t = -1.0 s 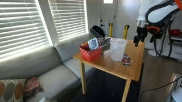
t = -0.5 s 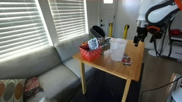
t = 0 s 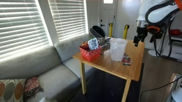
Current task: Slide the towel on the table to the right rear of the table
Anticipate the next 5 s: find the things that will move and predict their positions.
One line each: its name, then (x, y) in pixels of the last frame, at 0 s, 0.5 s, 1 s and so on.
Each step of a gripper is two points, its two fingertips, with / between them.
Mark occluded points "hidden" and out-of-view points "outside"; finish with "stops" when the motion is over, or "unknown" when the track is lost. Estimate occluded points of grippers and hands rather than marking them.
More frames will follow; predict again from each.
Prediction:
grey and white striped towel: (109, 41) (109, 41) (109, 41) (109, 41) (109, 41) (109, 41) (109, 41) (109, 41) (109, 41) (111, 40) (113, 40)
gripper: (142, 42)/(136, 46) (138, 36)/(132, 40) (128, 31)/(123, 33) (117, 32)/(114, 34) (115, 32)/(112, 34) (110, 35)/(108, 37) (109, 38)/(107, 39) (107, 40)/(106, 41) (107, 39)/(107, 40) (113, 39)/(113, 39) (120, 39)/(120, 39)

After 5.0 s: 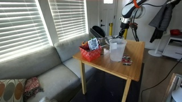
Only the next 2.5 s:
grey and white striped towel: (113, 40) (119, 40) (127, 40) (131, 40) stops
gripper: (120, 39)/(120, 39) (127, 41)/(127, 41) (136, 39)/(136, 40) (141, 38)/(138, 39) (141, 32)/(135, 33) (137, 27)/(131, 29)

